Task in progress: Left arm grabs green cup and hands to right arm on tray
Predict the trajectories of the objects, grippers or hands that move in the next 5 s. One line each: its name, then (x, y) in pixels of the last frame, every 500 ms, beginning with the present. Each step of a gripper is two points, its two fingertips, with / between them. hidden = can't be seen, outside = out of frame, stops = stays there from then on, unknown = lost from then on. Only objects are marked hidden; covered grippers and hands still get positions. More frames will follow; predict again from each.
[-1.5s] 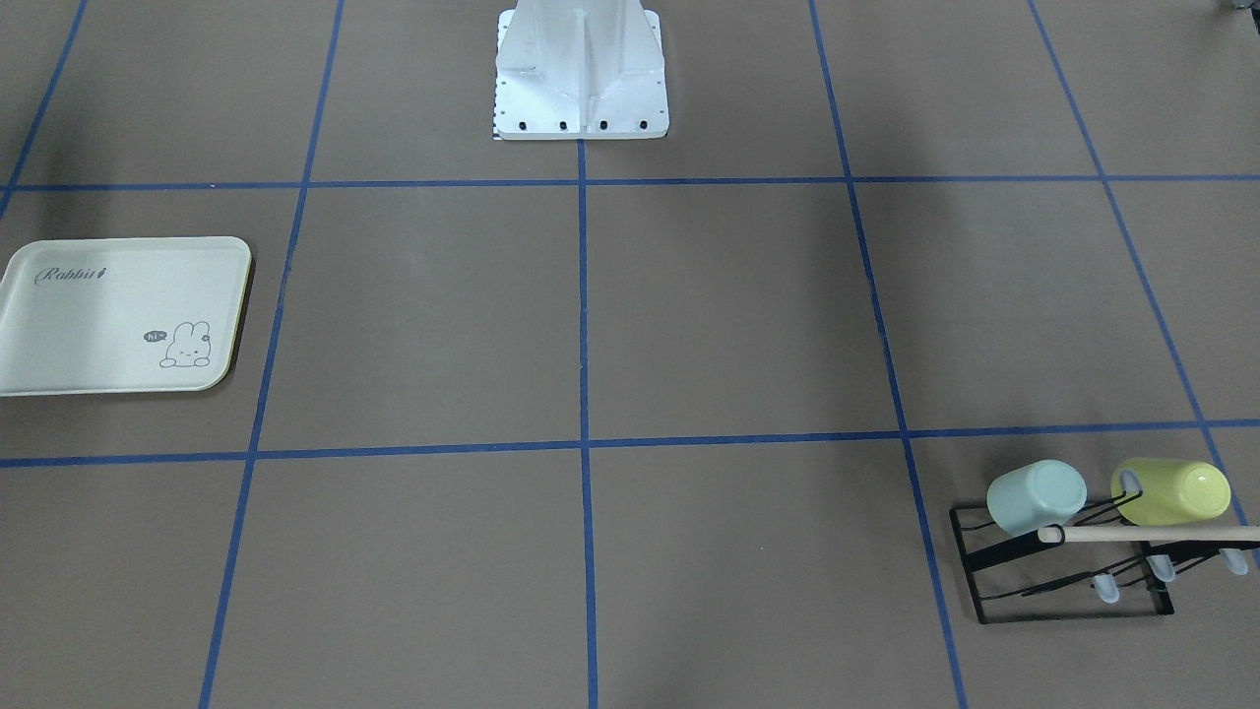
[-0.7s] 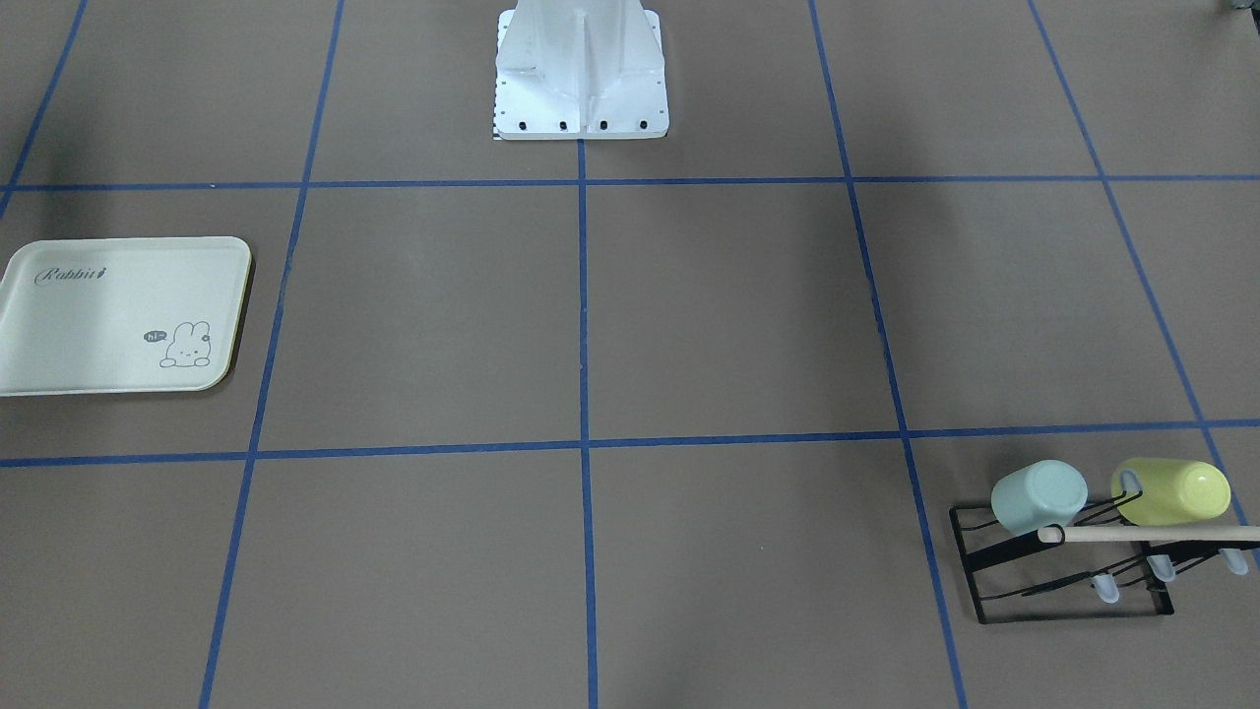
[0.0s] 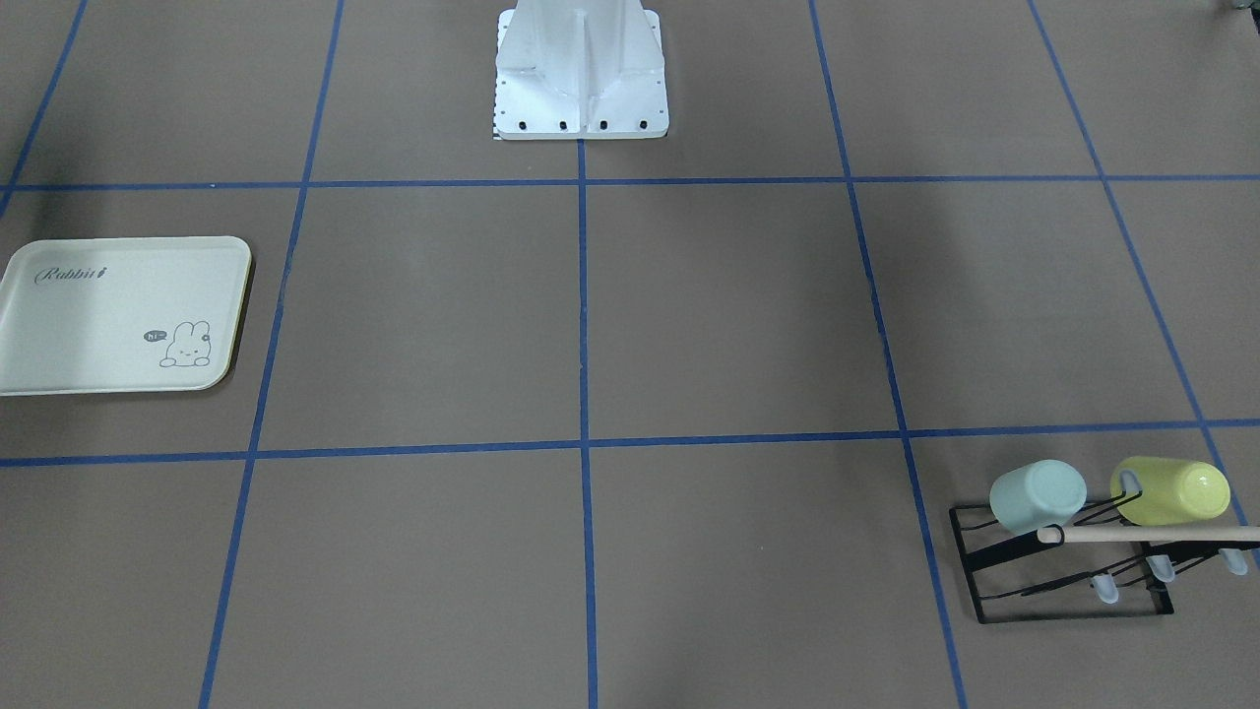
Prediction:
pale green cup: (1037, 494) (1037, 494) (1037, 494) (1037, 494) (1037, 494) (1037, 494) (1037, 494) (1038, 494) (1039, 494) (1043, 482) (1046, 462)
robot's left gripper: outside outside (1227, 437)/(1135, 414) (1139, 468)/(1046, 460) (1103, 472)/(1010, 469) (1095, 482)/(1002, 480) (1087, 490)/(1005, 488) (1086, 491)/(1008, 489) (1079, 492)/(1014, 490) (1083, 489)/(1017, 484) (1089, 442)/(1018, 438)

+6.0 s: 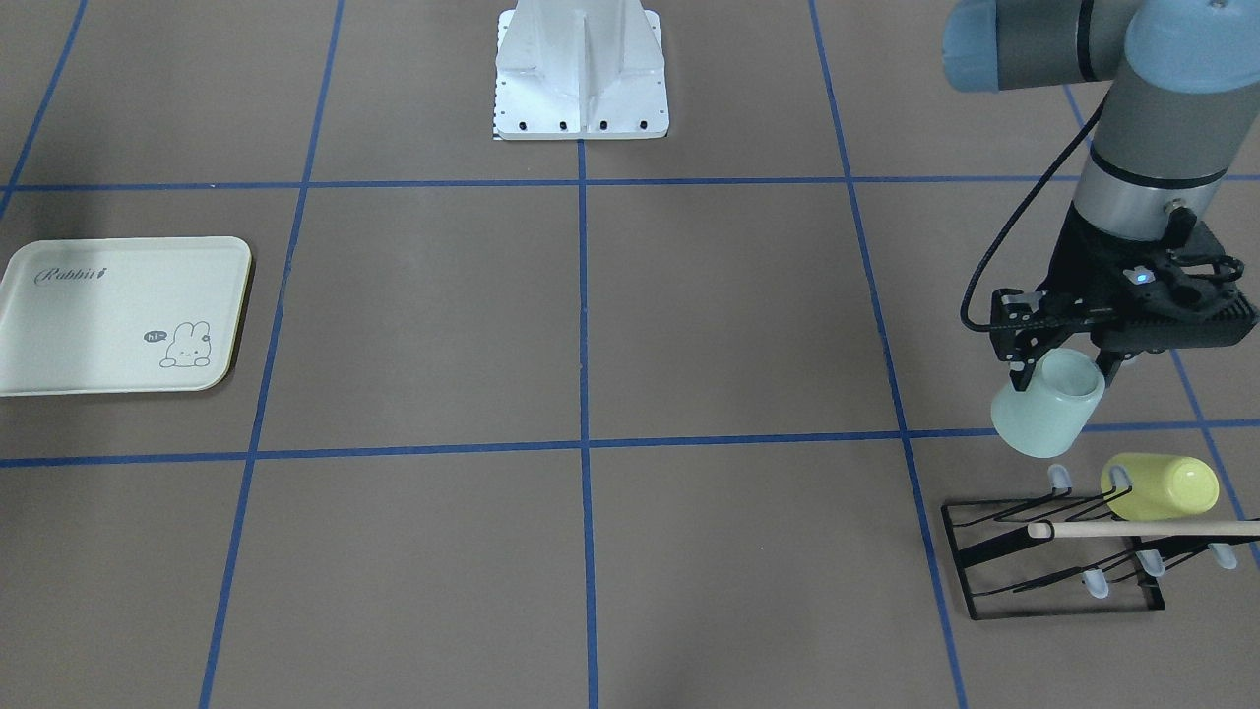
pale green cup: (1047, 402) (951, 393) (847, 344) (733, 255) (620, 167) (554, 96) (533, 40) (520, 22) (511, 26) (501, 30) (495, 30)
robot's left gripper: (1089, 385)/(1015, 387) (1002, 382)/(938, 387) (877, 325)/(823, 327) (734, 238)/(689, 229) (635, 160)/(594, 138) (585, 80)/(553, 49) (566, 26)/outside (552, 12)/outside (539, 20)/outside (533, 26)/outside (530, 28)/outside
robot's right gripper: outside outside outside (72, 263)/(27, 302) (133, 189)/(107, 249) (198, 110)/(194, 190) (278, 20)/(305, 114) outside/(356, 55) outside/(431, 53) outside/(458, 52) outside/(461, 51)

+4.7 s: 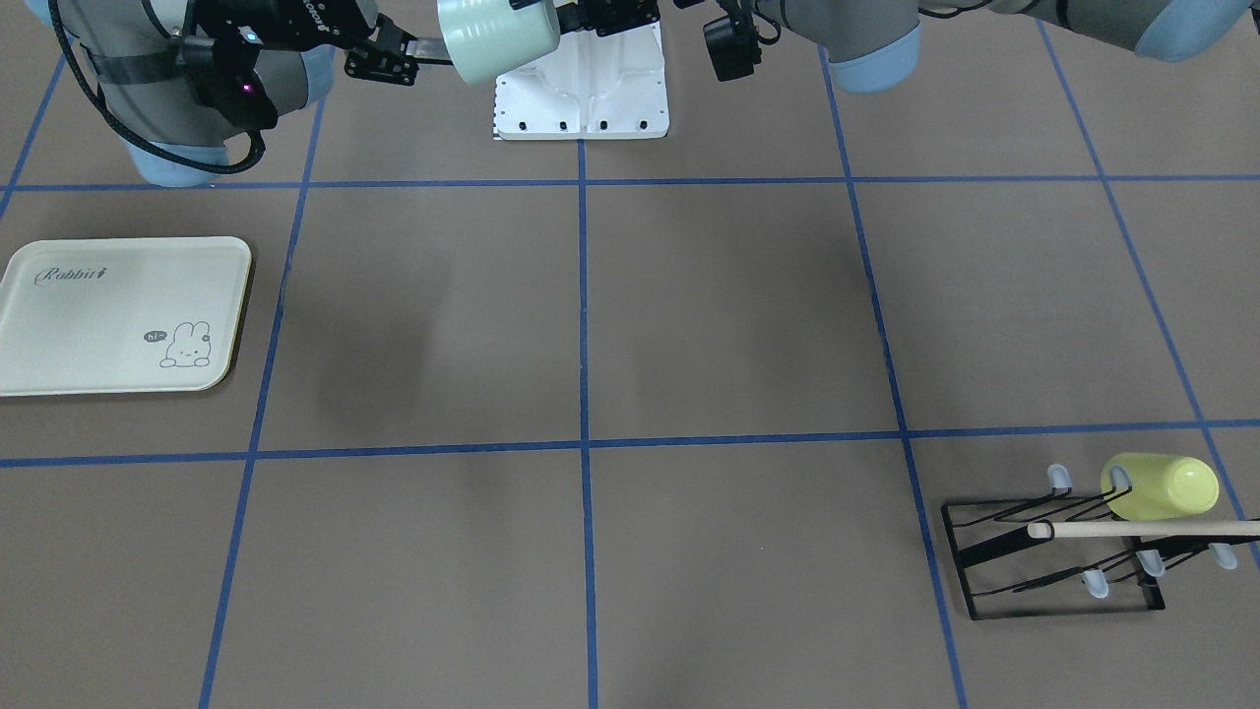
pale green cup: (498, 31) (494, 29) (492, 28) (492, 30) (483, 56) (431, 116) (339, 207) (247, 299) (163, 330) (87, 307) (38, 288)
robot's left gripper: (532, 29)/outside (529, 27)/outside (528, 27)/outside (526, 25)/outside (541, 31)/outside (570, 94)/(523, 46) (634, 195)/(572, 169) (757, 267)/(681, 256) (955, 288)/(869, 277) (1160, 287)/(1066, 271) outside/(1214, 246)
robot's right gripper: outside/(460, 51) outside/(462, 50) outside/(469, 37) (468, 3)/(472, 22) (469, 25)/(471, 30) (437, 98)/(437, 102) (352, 227)/(350, 228) (261, 323)/(259, 323) (159, 326)/(155, 326) (77, 296)/(73, 295) (54, 280)/(50, 279)

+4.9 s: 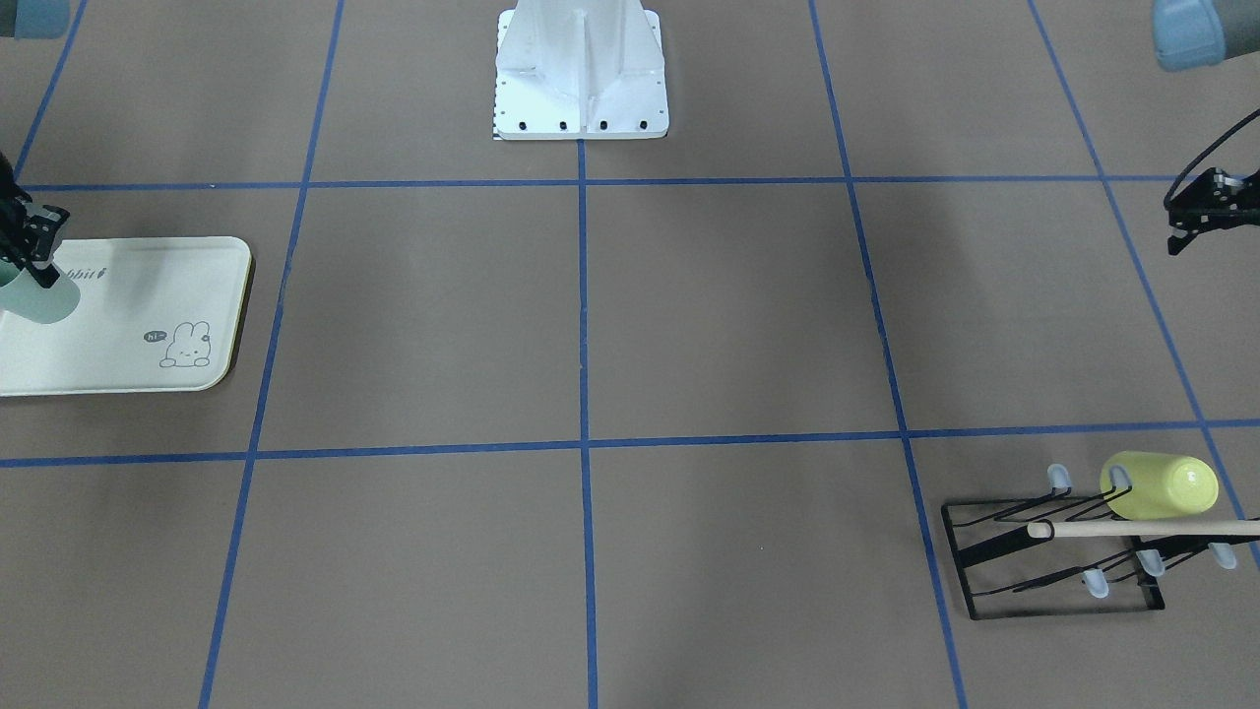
pale green cup: (31, 289) (54, 282) (77, 286) (100, 292) stops
robot's left gripper: outside/(1173, 253) outside outside outside outside outside outside outside stops
robot's right gripper: (53, 284)/(50, 284) (83, 279)/(79, 279) (118, 284)/(102, 283) (134, 282)/(64, 278) (61, 280)/outside outside outside stops

